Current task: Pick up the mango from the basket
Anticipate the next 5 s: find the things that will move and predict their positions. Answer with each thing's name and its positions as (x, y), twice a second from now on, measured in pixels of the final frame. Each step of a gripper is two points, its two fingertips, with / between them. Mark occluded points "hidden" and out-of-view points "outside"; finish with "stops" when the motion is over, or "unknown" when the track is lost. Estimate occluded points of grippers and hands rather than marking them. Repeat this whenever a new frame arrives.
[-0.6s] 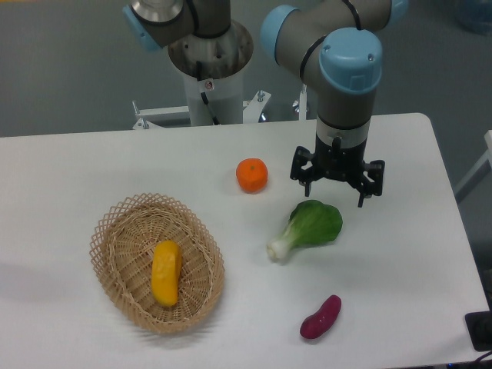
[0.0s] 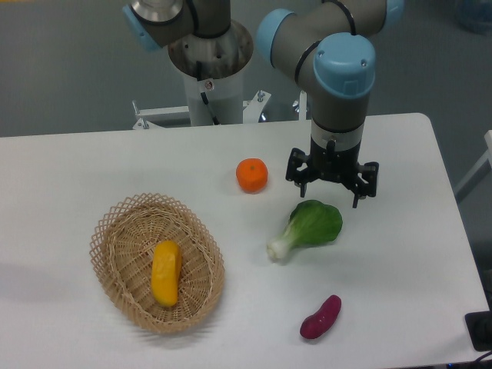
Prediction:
yellow mango: (166, 273) (166, 273) (166, 273) (166, 273) (166, 273) (166, 273) (166, 273) (165, 275) (184, 271) (249, 247) (314, 224)
gripper: (353, 204)/(305, 194) (321, 217)/(273, 211) (249, 250)/(202, 249) (198, 267)/(153, 264) (182, 271)/(138, 267) (186, 275)/(144, 271) (184, 275)/(143, 271) (174, 277)/(155, 275) (184, 277)/(165, 276) (251, 262)/(230, 261) (330, 227)/(309, 224)

